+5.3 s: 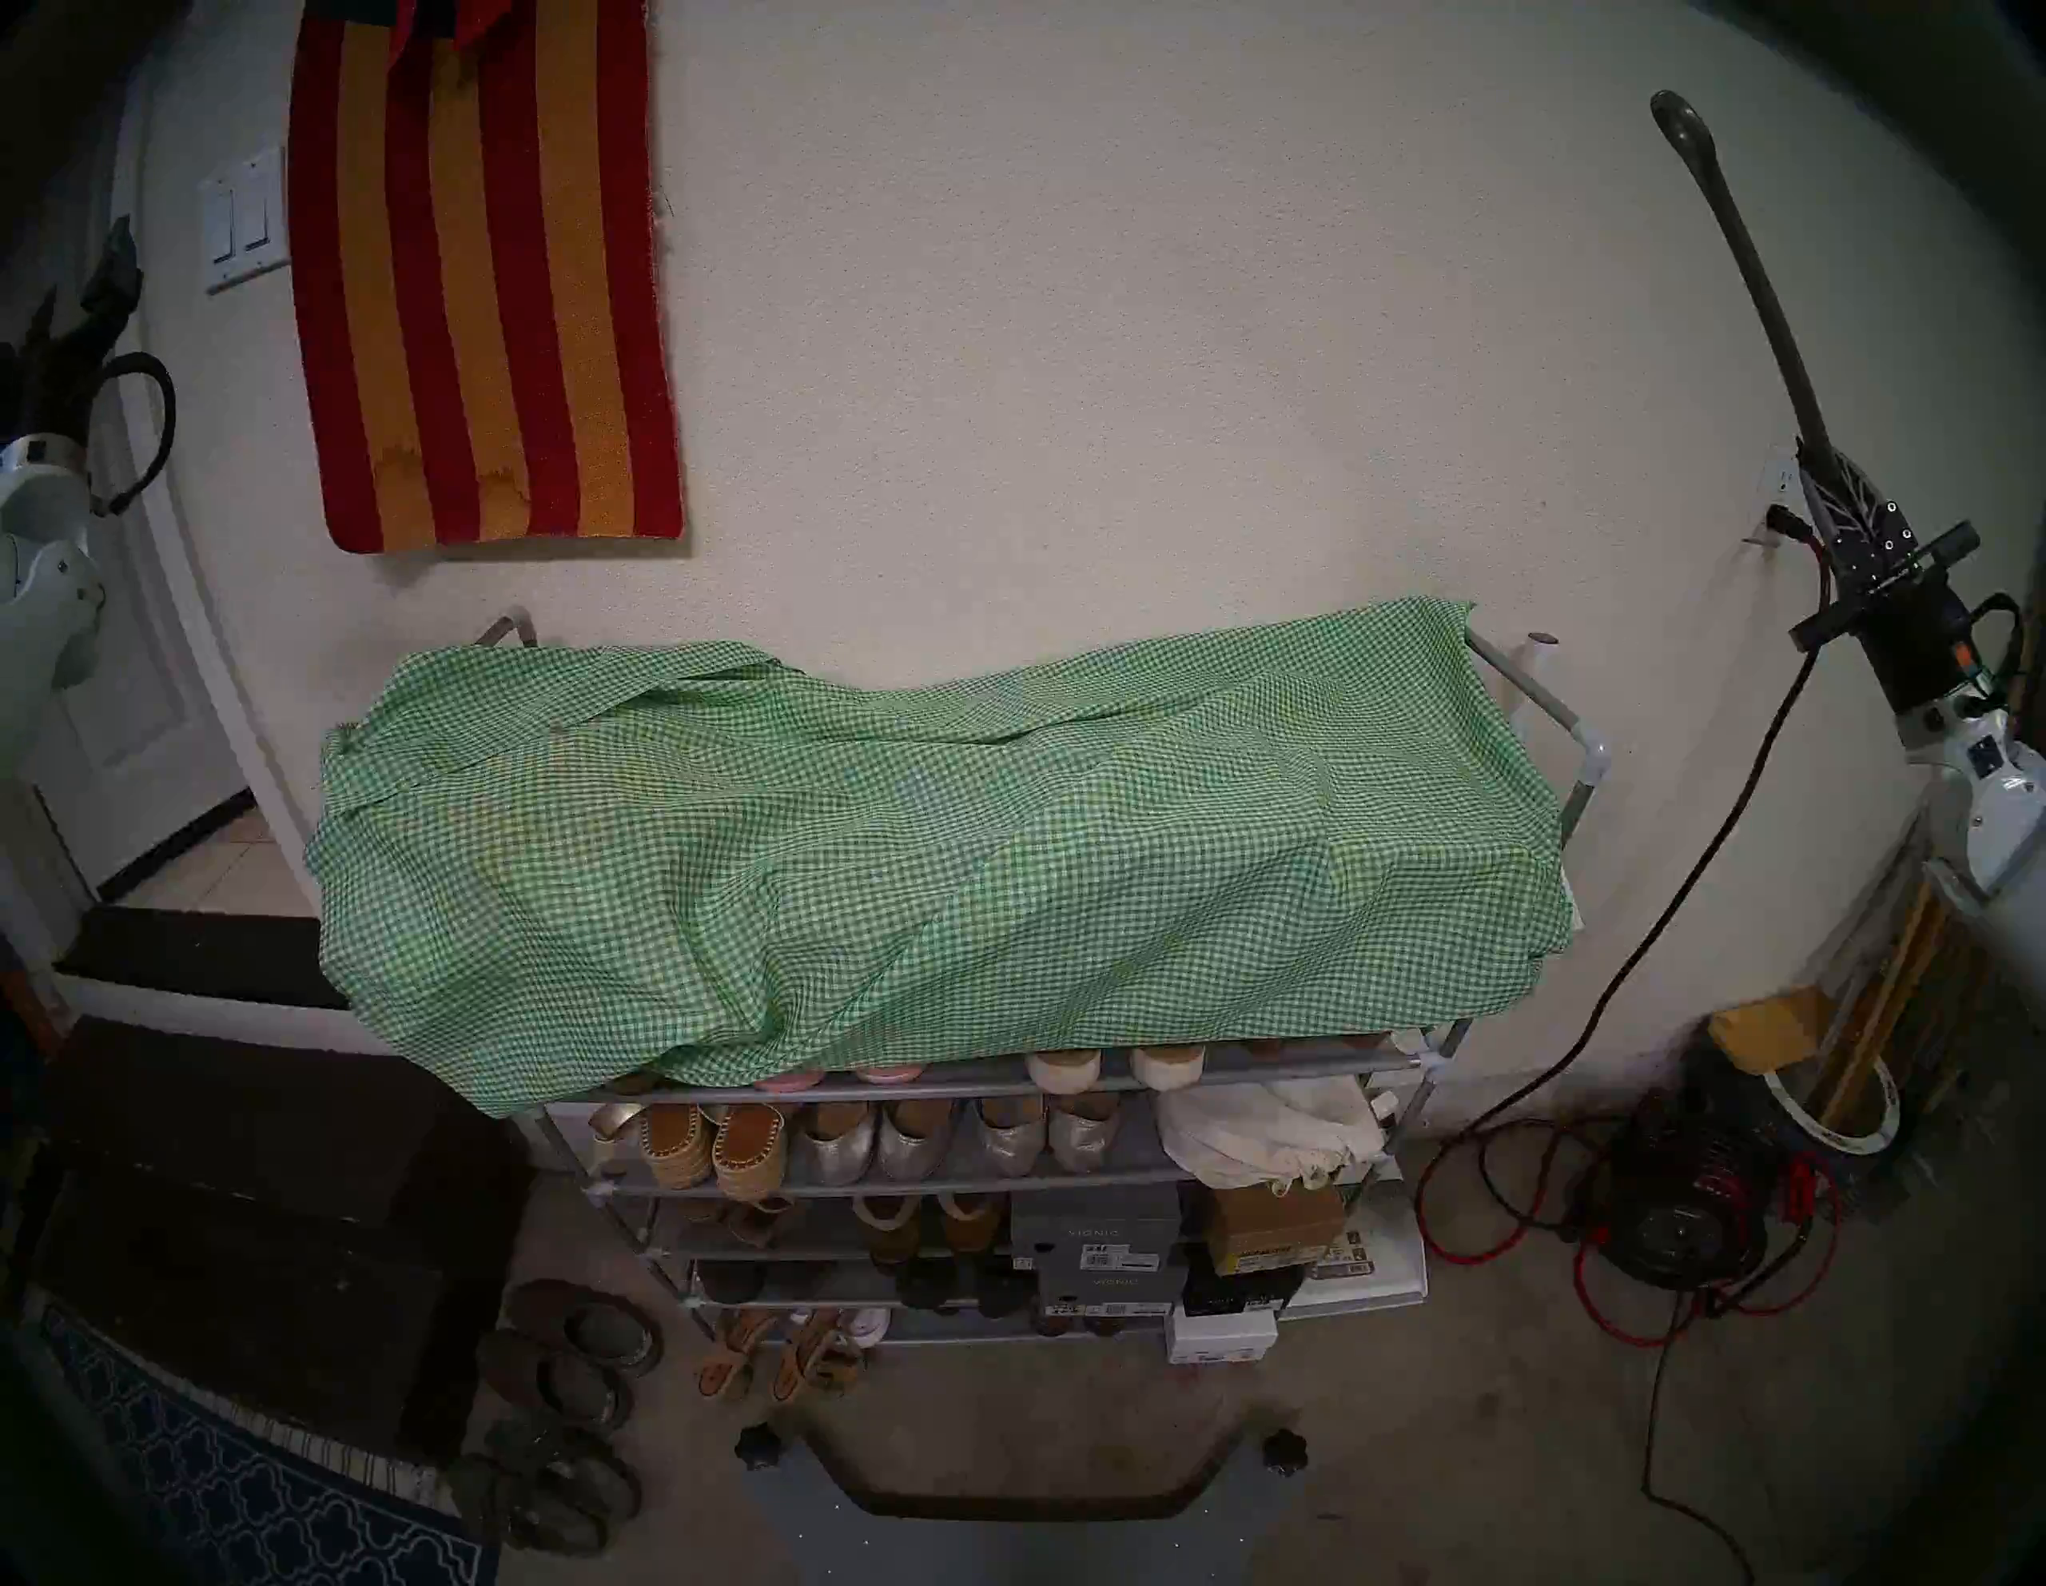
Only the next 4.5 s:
long metal shoehorn: (1794, 374) (1800, 371) (1809, 368) (1820, 368) (1830, 373) (1840, 379) (1847, 386) (1841, 398) (1836, 410) (1832, 415)
robot's left gripper: outside outside/(222, 394) (195, 518)/(237, 436) (206, 547)/(251, 467) (231, 559)/(280, 486) (342, 693)/(404, 640) (364, 661)/(427, 615) (372, 660)/(438, 623) (365, 662)/(434, 634) (387, 671)/(396, 668)

